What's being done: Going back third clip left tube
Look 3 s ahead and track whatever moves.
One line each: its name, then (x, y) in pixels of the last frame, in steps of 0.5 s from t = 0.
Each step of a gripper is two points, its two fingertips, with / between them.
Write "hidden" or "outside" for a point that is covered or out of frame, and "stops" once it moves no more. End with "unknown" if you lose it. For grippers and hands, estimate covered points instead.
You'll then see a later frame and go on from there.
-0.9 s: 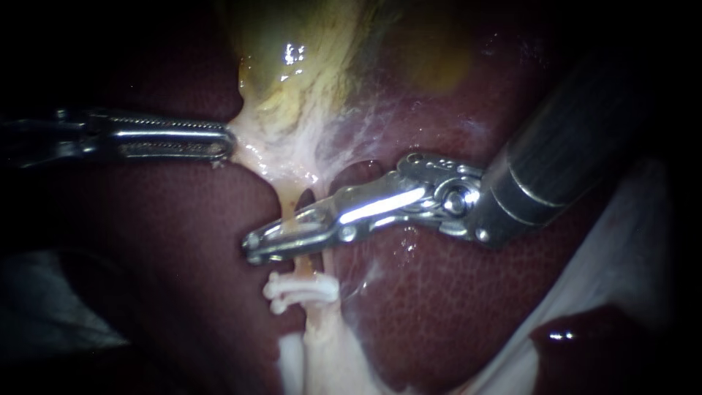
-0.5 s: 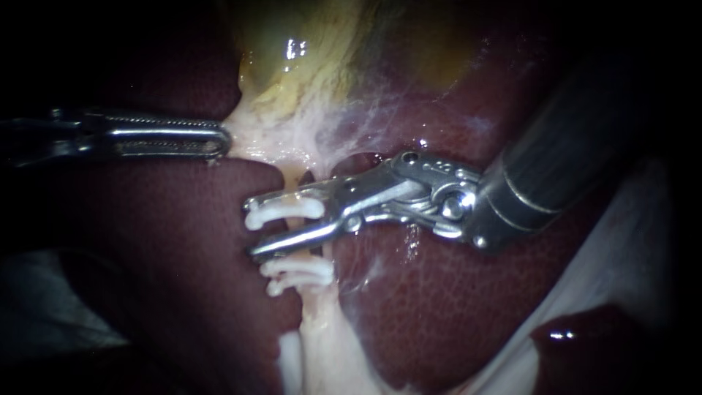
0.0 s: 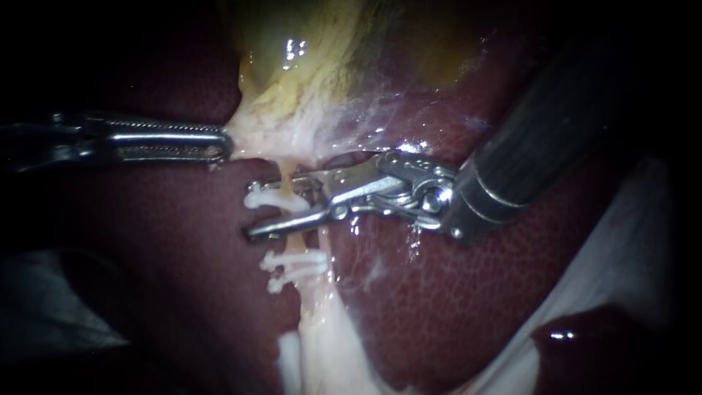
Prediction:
white surgical clip: (276, 200) (279, 200) (284, 202) (286, 205) (282, 206) (289, 210) (300, 213)
white surgical clip: (294, 260) (297, 261) (303, 262) (303, 263) (298, 264) (302, 268) (308, 272)
white surgical clip: (297, 275) (299, 276) (304, 276) (304, 277) (300, 279) (304, 283) (309, 288)
left gripper: (231, 137)/(230, 153) (233, 139)/(231, 155) (230, 140)/(229, 155) (227, 140)/(226, 156) (226, 140)/(225, 156) (240, 140)/(239, 156) (260, 140)/(259, 154)
right gripper: (249, 187)/(247, 235) (251, 183)/(249, 230) (268, 195)/(268, 243) (312, 199)/(313, 253) (387, 199)/(391, 264) (413, 198)/(418, 266) (419, 199)/(425, 267)

